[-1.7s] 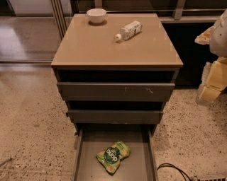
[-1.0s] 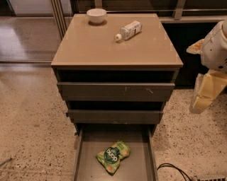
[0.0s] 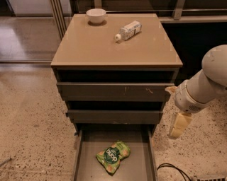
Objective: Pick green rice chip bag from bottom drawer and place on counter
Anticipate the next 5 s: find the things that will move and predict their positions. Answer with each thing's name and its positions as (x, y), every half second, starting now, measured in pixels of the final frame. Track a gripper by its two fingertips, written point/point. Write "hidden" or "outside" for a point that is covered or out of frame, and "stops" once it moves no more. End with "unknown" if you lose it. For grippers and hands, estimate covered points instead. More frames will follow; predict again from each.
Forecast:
robot gripper: (165, 89)/(172, 138) (164, 90)/(171, 139) (159, 98)/(166, 145) (151, 109)/(157, 152) (147, 115)/(153, 156) (145, 119)/(150, 159) (143, 125)/(148, 164) (135, 129)/(138, 164) (128, 132)/(130, 165) (124, 135)/(126, 167) (120, 140)/(122, 169)

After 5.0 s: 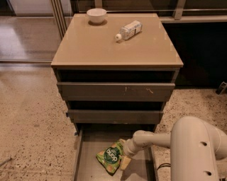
green rice chip bag: (113, 156) (113, 157) (112, 158) (112, 158) (111, 160) stops
robot gripper: (120, 140)/(122, 169) (117, 142)/(119, 169) (115, 144)/(117, 169) (113, 146)/(114, 168) (111, 149)/(114, 167) (112, 148)/(115, 169) (114, 145)/(116, 172) (113, 146)/(117, 173) (113, 147)/(117, 172) (112, 148)/(116, 170) (112, 149)/(115, 168)

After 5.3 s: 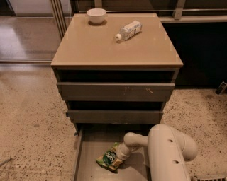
green rice chip bag: (111, 158) (111, 157) (112, 156) (113, 150) (115, 144) (116, 138) (118, 134) (123, 124) (126, 120) (132, 120) (143, 123)
robot gripper: (111, 151)/(113, 165) (111, 151)/(113, 163) (111, 150)/(113, 160) (113, 144)/(115, 153) (115, 138)/(117, 146) (117, 132)/(119, 140) (120, 127)/(122, 135) (125, 117)/(126, 126) (129, 113)/(130, 122) (136, 112)/(136, 122) (148, 113)/(147, 124)

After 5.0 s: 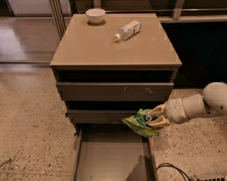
green rice chip bag: (143, 123) (154, 107) (152, 82) (144, 58) (131, 38) (117, 41) (110, 47) (107, 50) (107, 49) (108, 49) (110, 51)
robot gripper: (148, 113)/(147, 124) (160, 97)/(159, 108) (158, 70)/(158, 82) (150, 45)/(150, 57) (137, 24)/(138, 37) (122, 29)/(123, 40) (113, 36)/(114, 46) (109, 39)/(110, 47) (109, 39)/(110, 46) (110, 36)/(112, 49) (112, 27)/(116, 58)

